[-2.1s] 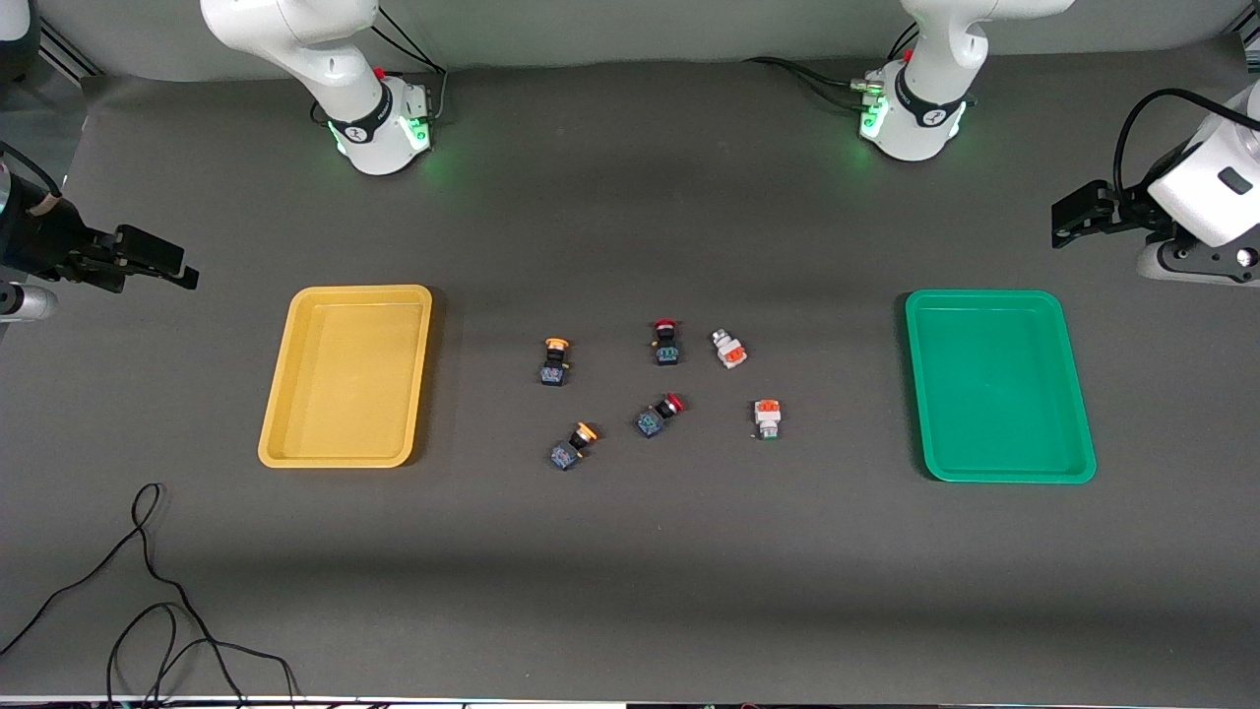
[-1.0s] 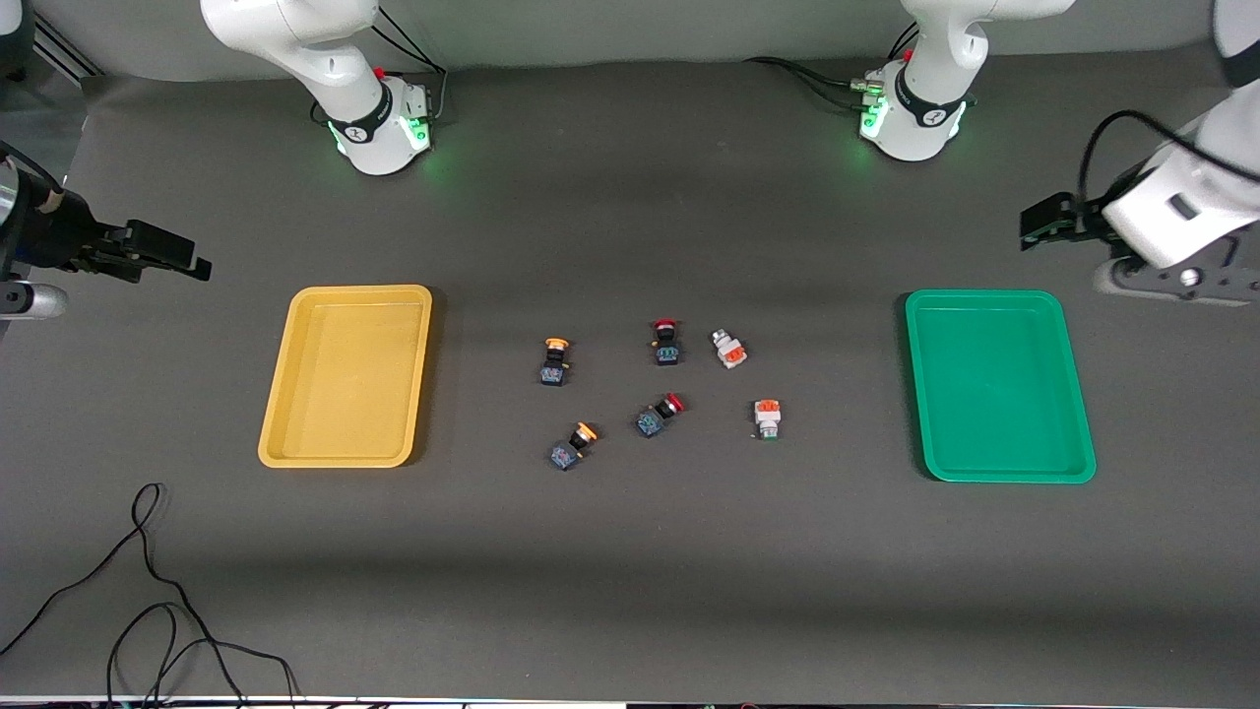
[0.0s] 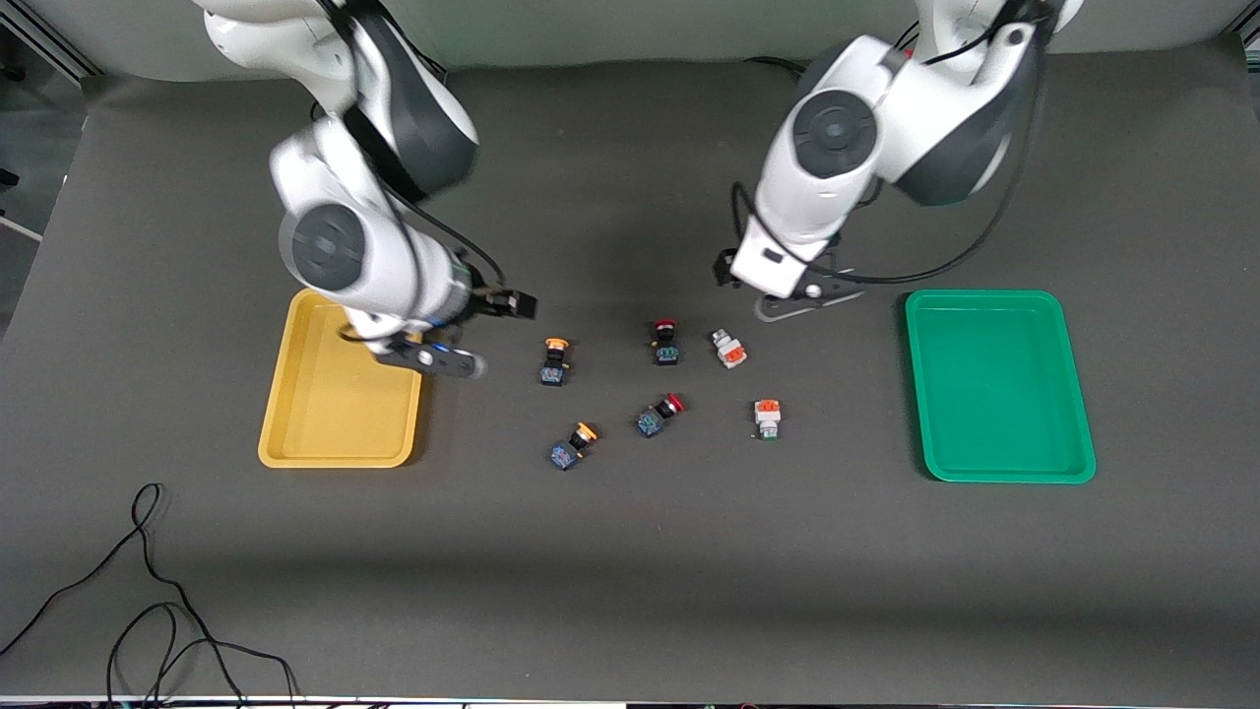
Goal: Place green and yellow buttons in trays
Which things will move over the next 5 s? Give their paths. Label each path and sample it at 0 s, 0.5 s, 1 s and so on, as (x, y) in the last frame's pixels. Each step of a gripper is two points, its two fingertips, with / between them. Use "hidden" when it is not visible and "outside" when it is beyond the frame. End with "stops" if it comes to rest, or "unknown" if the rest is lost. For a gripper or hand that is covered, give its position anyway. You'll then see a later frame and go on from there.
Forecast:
yellow-capped black push button: (555, 360) (555, 360) (555, 360) (555, 360) (483, 367) (403, 374) (329, 380) hidden (327, 376) (327, 376) hidden
yellow-capped black push button: (573, 445) (573, 445) (573, 445) (573, 445) (573, 445) (573, 445) (573, 445) (573, 445) (573, 445) (561, 447) (515, 455)
white and orange push button: (728, 349) hidden hidden hidden hidden hidden (989, 352) (959, 388) stops
robot's left gripper: (735, 283)/(796, 264) (718, 321)/(773, 302) (714, 353)/(762, 335) (720, 359)/(751, 347) (740, 354)/(762, 346) (856, 330)/(883, 326) (984, 366)/(1010, 363) (947, 398)/(973, 395) (976, 393)/(1036, 386) (895, 400)/(957, 401) (752, 412)/(808, 411)
robot's right gripper: (467, 304)/(526, 313) (514, 342)/(564, 354) (529, 352)/(575, 365) (548, 360)/(570, 366) (468, 360)/(492, 368) (318, 361)/(342, 364) (315, 375)/(344, 375) (364, 400)/(413, 410) (516, 431)/(555, 463) (567, 434)/(596, 467) (559, 447)/(573, 463)

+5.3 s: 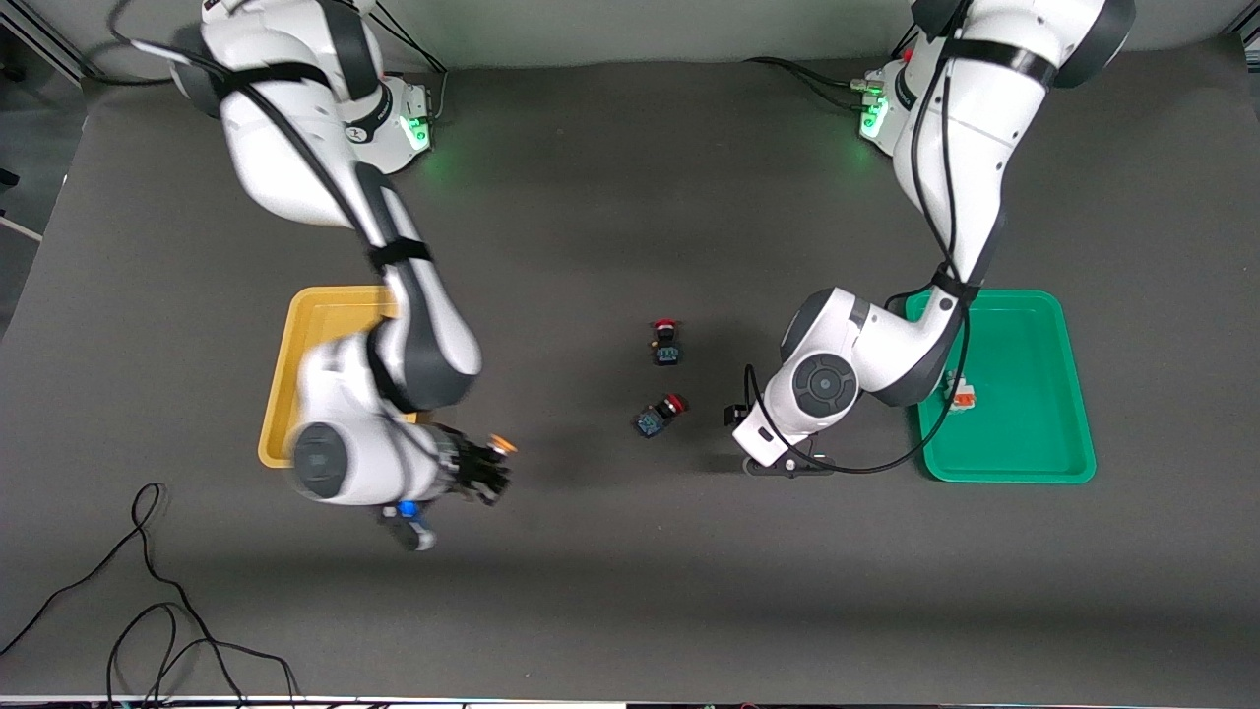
yellow-capped black push button: (488, 459) (387, 420) (360, 397) stops
white and orange push button: hidden hidden (862, 376) (1004, 380) (1025, 394) (1015, 401) stops
robot's left gripper: (741, 421)/(794, 421) (756, 426)/(778, 425) (795, 395)/(821, 392) (1001, 393)/(1028, 391) (1016, 407)/(1039, 406) (1016, 402)/(1061, 402) (1113, 357)/(1187, 358) (1093, 273)/(1178, 282) (1053, 249)/(1137, 257) stops
robot's right gripper: (485, 454)/(503, 472) (373, 417)/(395, 423) (346, 388)/(372, 392) (241, 397)/(294, 405) (147, 345)/(206, 349) (140, 330)/(201, 333) (135, 291)/(199, 288) (161, 283)/(227, 274) (136, 285)/(202, 277) (115, 286)/(183, 278) (115, 286)/(184, 278)

